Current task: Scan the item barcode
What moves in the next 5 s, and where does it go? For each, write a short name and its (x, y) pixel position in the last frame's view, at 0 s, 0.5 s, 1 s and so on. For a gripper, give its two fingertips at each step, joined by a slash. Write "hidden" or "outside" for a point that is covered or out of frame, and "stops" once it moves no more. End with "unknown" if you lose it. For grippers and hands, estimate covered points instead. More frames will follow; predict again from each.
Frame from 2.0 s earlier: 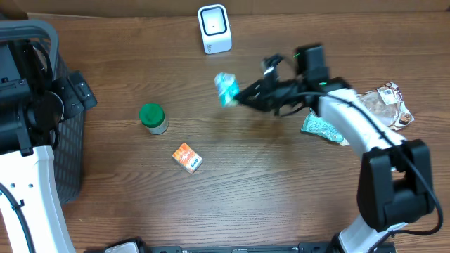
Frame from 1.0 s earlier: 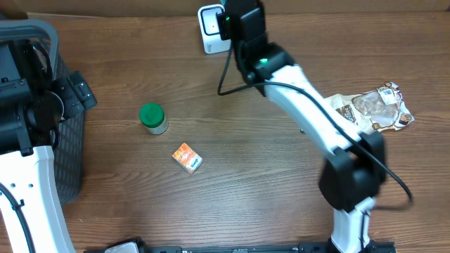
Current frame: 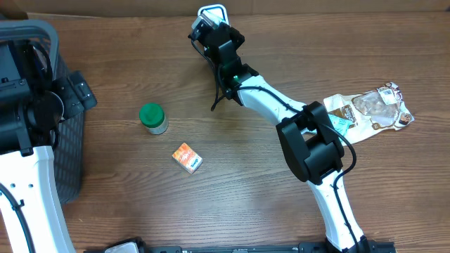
small teal tissue pack: hidden hidden (309, 90) (317, 100) (329, 116) (335, 122) stops
orange tissue pack: (187, 158) (187, 158) (187, 158) (187, 158) (187, 158) (187, 158) (188, 158) (194, 158) (224, 152) (225, 134) (209, 142)
robot's right gripper: (224, 27)/(224, 27) (211, 50)/(211, 50) (288, 90)/(288, 90) (338, 126)/(340, 127) (336, 125)/(354, 132) (241, 101)/(256, 101) (166, 135)/(178, 132) (176, 165)/(189, 161) (209, 165)/(223, 160) (213, 143)/(219, 131) (192, 153)/(196, 146)

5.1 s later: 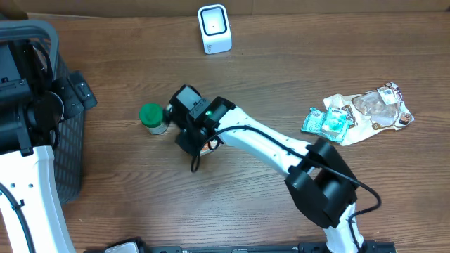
orange tissue pack: (206, 144) (208, 145) (219, 150) (222, 150) (225, 150) (224, 148) (217, 144) (211, 141) (210, 142) (209, 142) (210, 119)
robot's right gripper: (187, 147)/(193, 139) (168, 135)/(199, 130) (190, 156)/(219, 144) (227, 134)/(258, 128) (250, 155)/(250, 155) (240, 164)/(240, 164) (233, 136)/(233, 136) (223, 129)/(232, 125) (220, 142)/(231, 138) (222, 146)/(222, 146) (218, 131)/(218, 131)

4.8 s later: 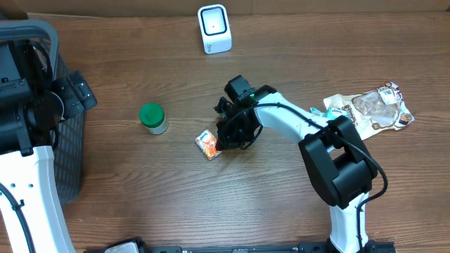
orange tissue pack: (208, 145) (218, 89) (243, 70) (237, 78) (231, 85) (239, 8) hidden hidden hidden hidden (306, 99)
robot's right gripper: (221, 149)/(221, 149) (231, 99)/(231, 99) (253, 83)/(253, 83) (239, 98)/(239, 98) (240, 117)/(240, 117) (248, 8)/(248, 8) (229, 11)/(229, 11) (232, 22)/(232, 22) (223, 36)/(223, 36) (246, 80)/(246, 80) (324, 109)/(324, 109)

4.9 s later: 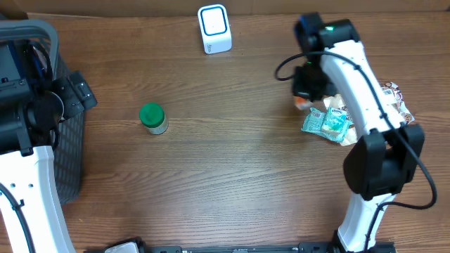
orange tissue pack: (304, 99) (315, 97) (312, 89) (307, 85) stops
white jar with green lid: (153, 118) (153, 118) (153, 118) (153, 118) (153, 118) (152, 119) (149, 120) (148, 121) (167, 127) (188, 126) (209, 124)
robot's right gripper: (314, 102)/(314, 102) (341, 114)/(349, 117) (331, 112)/(341, 116) (227, 84)/(253, 85) (156, 120)/(181, 103) (149, 128)/(170, 105) (143, 134)/(161, 108) (147, 129)/(158, 112) (163, 134)/(174, 117) (211, 138)/(216, 119) (225, 130)/(226, 106)

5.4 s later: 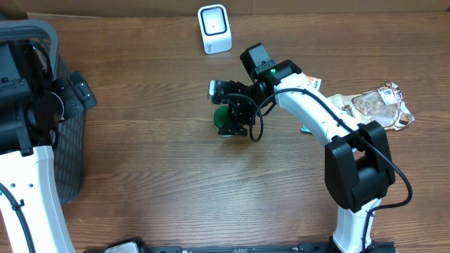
white jar with green lid: (226, 122) (226, 122) (226, 122) (226, 122) (226, 122) (222, 125) (218, 128) stops
robot's right gripper: (224, 134)/(224, 104) (219, 102)/(250, 93) (215, 110)/(245, 108) (214, 115)/(246, 114) (218, 119)/(244, 118) (221, 122)/(241, 116) (216, 138)/(226, 118) (208, 138)/(223, 114) (203, 124)/(235, 118) (207, 131)/(233, 127) (213, 134)/(233, 128)

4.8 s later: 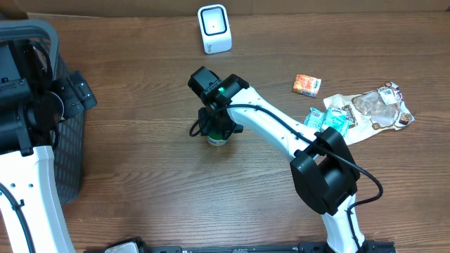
white jar with green lid: (217, 130) (214, 126) (211, 130) (208, 133) (206, 136) (206, 136) (207, 135) (209, 135) (210, 123) (211, 103) (242, 70)
robot's right gripper: (211, 132)/(232, 129) (209, 134)/(223, 117) (216, 149)/(217, 124) (219, 157)/(225, 127) (193, 130)/(220, 113) (196, 132)/(224, 120) (199, 138)/(223, 126) (204, 140)/(223, 130) (208, 138)/(225, 129) (212, 109)/(221, 98) (247, 74)/(250, 68)

